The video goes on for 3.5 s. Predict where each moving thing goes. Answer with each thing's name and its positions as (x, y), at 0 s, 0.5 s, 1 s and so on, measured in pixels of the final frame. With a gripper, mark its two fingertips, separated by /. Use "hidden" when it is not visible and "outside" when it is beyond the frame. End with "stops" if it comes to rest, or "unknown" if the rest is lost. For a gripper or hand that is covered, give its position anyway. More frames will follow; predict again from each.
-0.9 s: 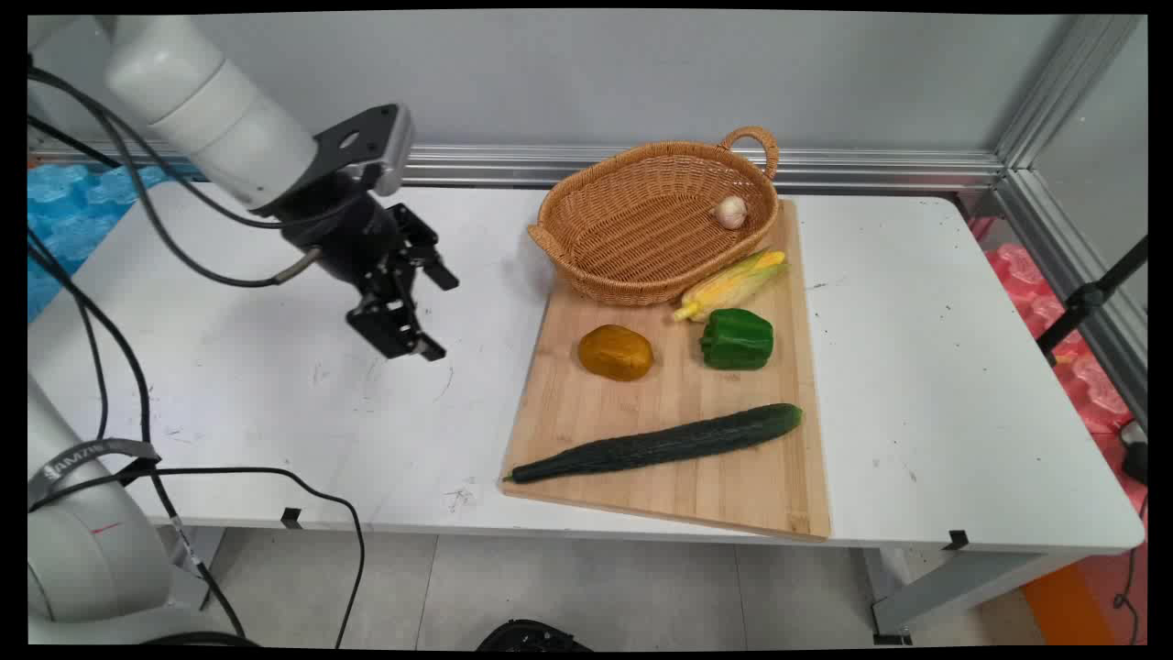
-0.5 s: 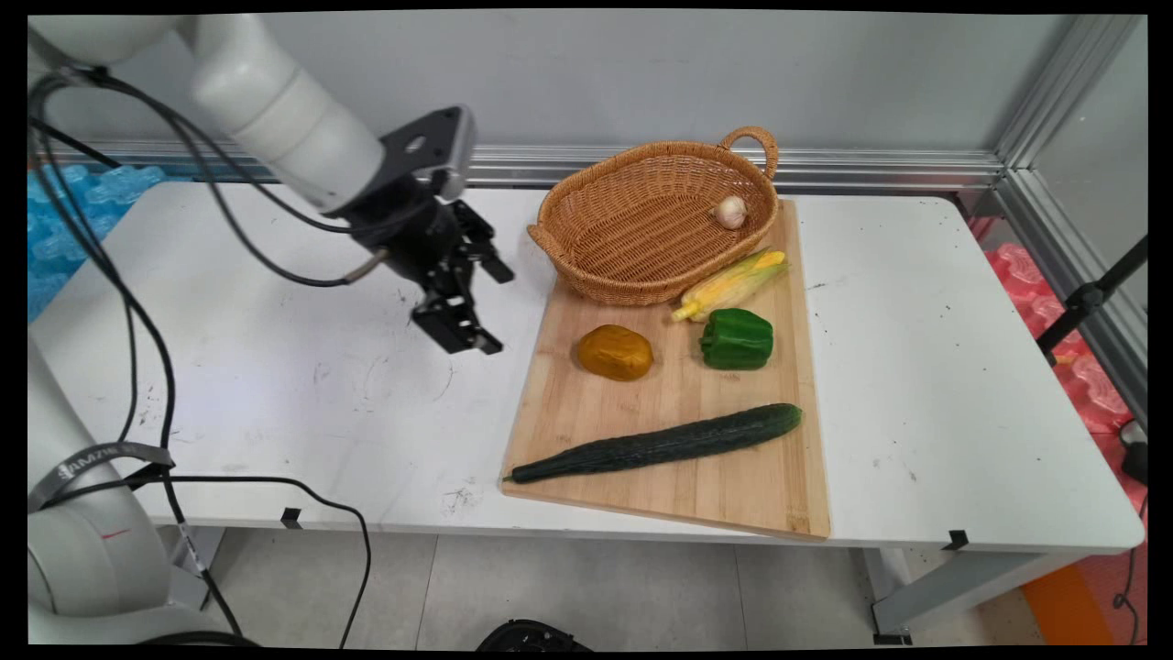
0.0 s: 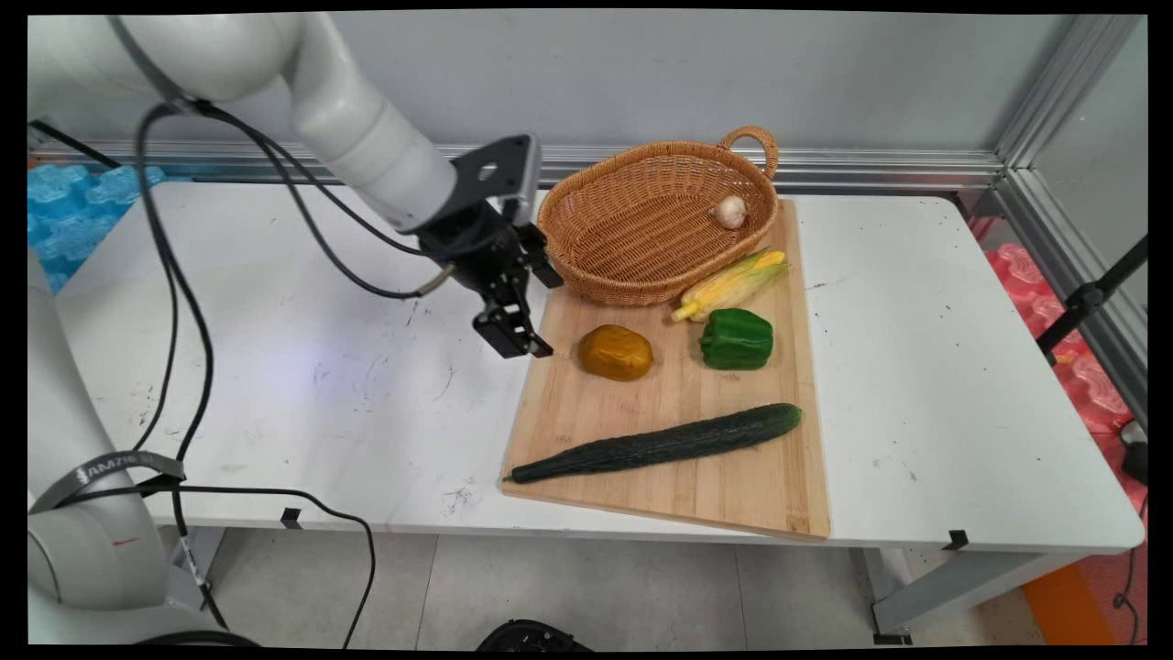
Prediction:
yellow-brown potato: (616, 352) (616, 352) (616, 352) (616, 343) (612, 300) (618, 258) (631, 218) (644, 178)
black robot gripper: (546, 352)/(557, 282) (579, 366)/(590, 300) (601, 378)/(612, 313) (610, 364)/(614, 320) (606, 321)/(609, 280) (616, 278)/(614, 240) (634, 236)/(627, 202) (653, 195)/(639, 165)

